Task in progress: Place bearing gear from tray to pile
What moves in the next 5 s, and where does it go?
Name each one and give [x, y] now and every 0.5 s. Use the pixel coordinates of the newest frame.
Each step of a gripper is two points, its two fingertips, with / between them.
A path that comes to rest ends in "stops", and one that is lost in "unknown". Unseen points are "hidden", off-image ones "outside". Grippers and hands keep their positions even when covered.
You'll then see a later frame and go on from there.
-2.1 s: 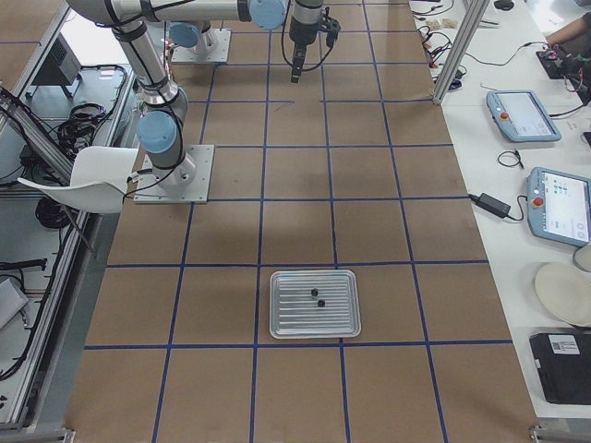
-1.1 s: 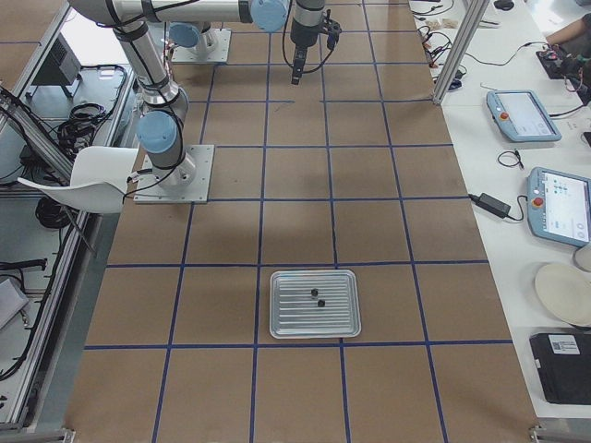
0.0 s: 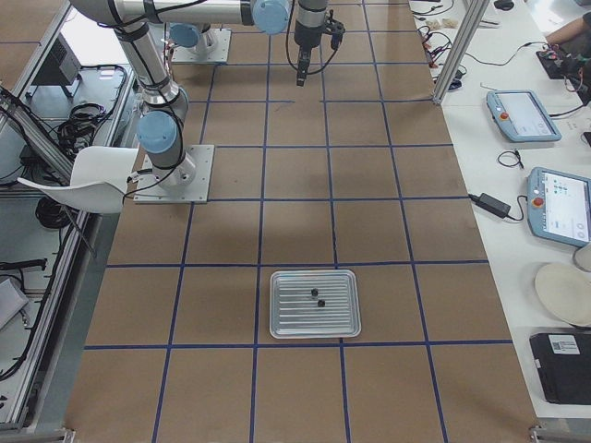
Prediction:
small black bearing gear: [314, 293] [314, 293] [314, 293] [314, 293] [314, 293] [314, 293] [314, 293] [314, 293] [314, 293] [316, 278] [321, 248]
robot's right gripper: [303, 67]/[300, 85] [306, 79]/[303, 98] [311, 108]/[312, 130] [313, 149]/[320, 174] [314, 216]/[330, 240] [312, 253]/[329, 277] [309, 271]/[323, 290] [308, 281]/[318, 296] [306, 283]/[317, 298] [307, 285]/[315, 298] [307, 289]/[311, 295]

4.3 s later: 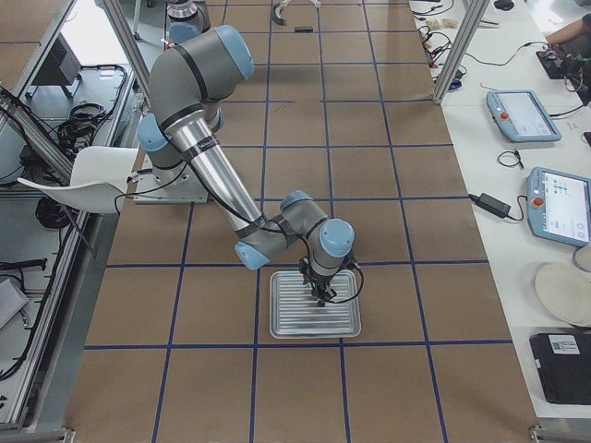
small black bearing gear: [314, 293] [319, 263] [324, 233] [329, 204] [330, 128] hidden hidden hidden hidden hidden hidden
robot's left gripper: outside outside outside outside outside outside outside outside [307, 19]/[308, 31] [306, 62]/[306, 75] [299, 79]/[298, 92]
robot's right gripper: [306, 284]/[317, 298] [307, 290]/[312, 296] [309, 276]/[314, 282] [325, 198]/[328, 205] [330, 120]/[332, 125] [315, 80]/[314, 85] [298, 81]/[298, 85] [301, 76]/[300, 88] [318, 82]/[319, 101] [327, 118]/[331, 138] [322, 171]/[329, 194]

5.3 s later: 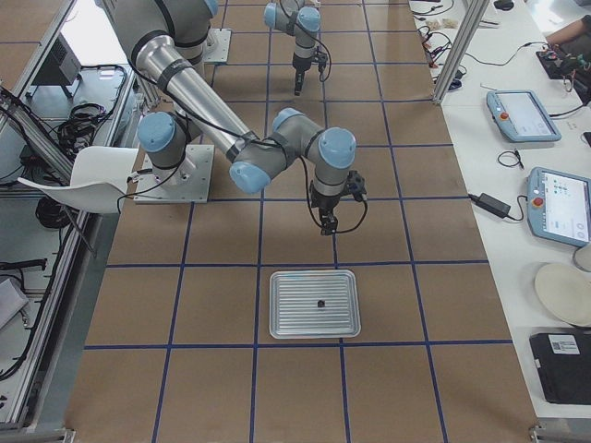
robot's left gripper: [298, 82]/[297, 94] [298, 89]/[298, 93] [316, 67]/[315, 71] [328, 25]/[328, 28] [327, 9]/[326, 12] [318, 13]/[316, 16] [319, 9]/[315, 17] outside/[327, 1] outside outside outside
robot's right gripper: [316, 207]/[325, 232] [327, 254]/[339, 281] [330, 273]/[342, 299] [323, 286]/[334, 312] [320, 293]/[327, 311] [317, 301]/[320, 309] [319, 296]/[322, 303] [322, 239]/[324, 246] [319, 155]/[319, 161] [309, 104]/[307, 109] [307, 87]/[304, 91]

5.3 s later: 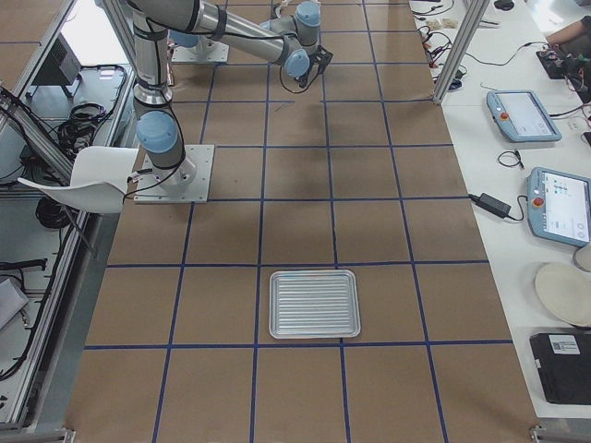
robot's left gripper: outside outside outside [322, 13]/[323, 26] [311, 59]/[312, 73] [301, 76]/[301, 89] [302, 81]/[302, 91] [307, 81]/[307, 84] [325, 42]/[325, 45] [321, 6]/[320, 9] [318, 1]/[317, 4]
robot's right gripper: [304, 82]/[301, 87] [300, 81]/[298, 85] [308, 74]/[301, 85] [315, 73]/[309, 90] [317, 78]/[314, 97] [311, 62]/[310, 81] [309, 63]/[310, 82] [311, 70]/[312, 89] [310, 64]/[308, 83] [305, 60]/[304, 79] [304, 61]/[304, 80]

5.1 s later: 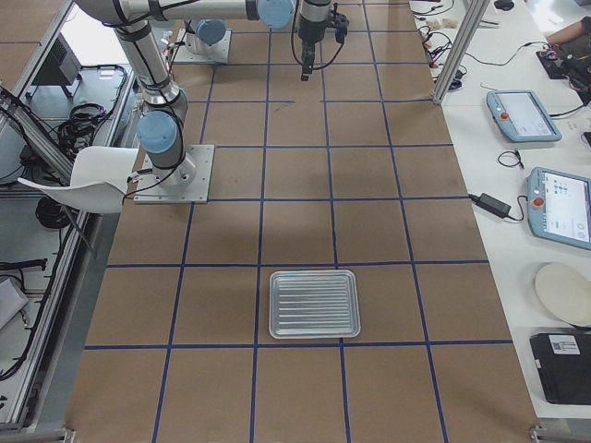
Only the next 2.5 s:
robot's left gripper: [317, 3]/[316, 5] [314, 8]/[313, 11] [317, 1]/[314, 9] outside outside outside

